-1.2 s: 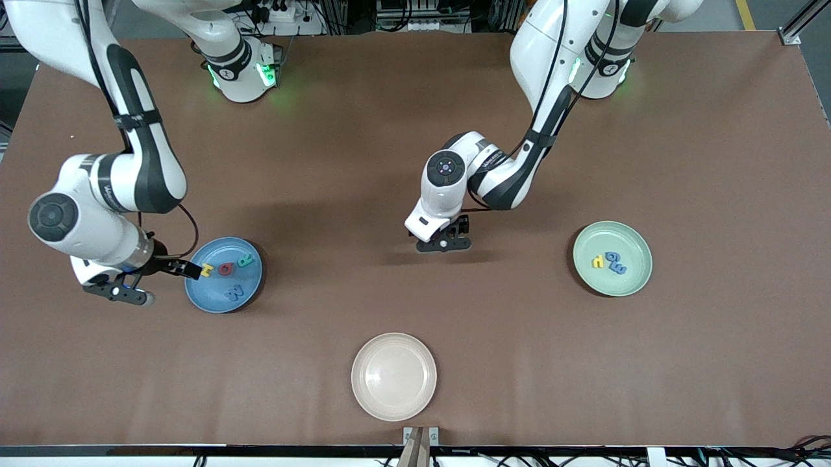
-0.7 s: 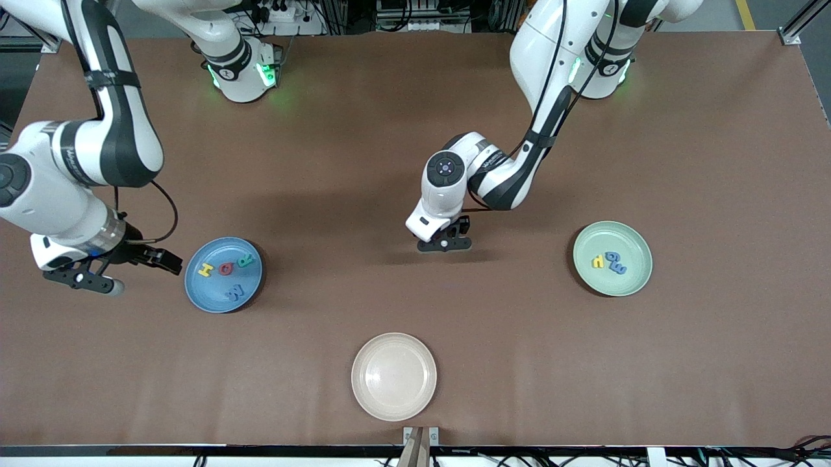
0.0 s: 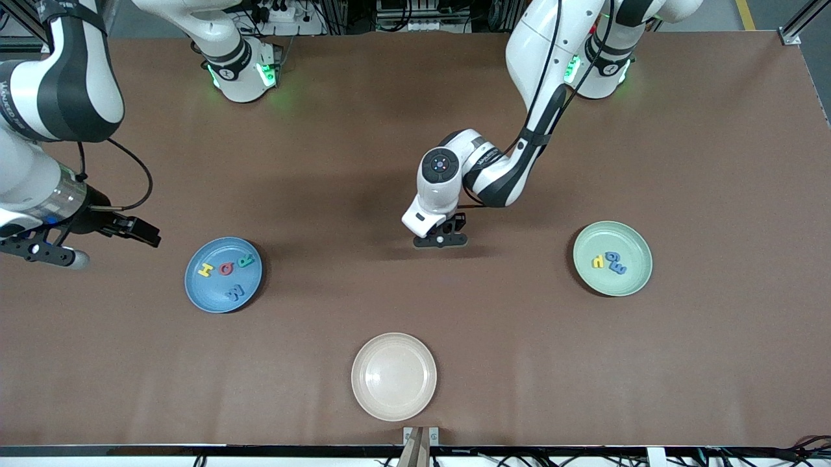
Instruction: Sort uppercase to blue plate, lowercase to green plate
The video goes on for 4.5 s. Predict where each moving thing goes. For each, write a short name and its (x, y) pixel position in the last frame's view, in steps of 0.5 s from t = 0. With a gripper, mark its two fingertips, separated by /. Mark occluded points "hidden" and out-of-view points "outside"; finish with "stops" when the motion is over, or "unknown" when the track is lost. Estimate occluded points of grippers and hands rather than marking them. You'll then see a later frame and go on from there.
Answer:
robot's left gripper: (426, 234)/(446, 233) (431, 233)/(442, 232) (450, 238)/(460, 237) (532, 264)/(543, 265) (599, 261)/(609, 263) (607, 253)/(625, 255) (638, 270)/(681, 273) (682, 261)/(734, 261) (719, 212)/(778, 208) (741, 205)/(802, 197)
robot's right gripper: (114, 233)/(156, 242) (111, 228)/(152, 237) (75, 212)/(120, 217) (52, 190)/(103, 193) (50, 186)/(101, 189) (40, 181)/(91, 183) (43, 181)/(94, 182) (38, 177)/(89, 178) (35, 173)/(86, 174) (36, 168)/(87, 168)

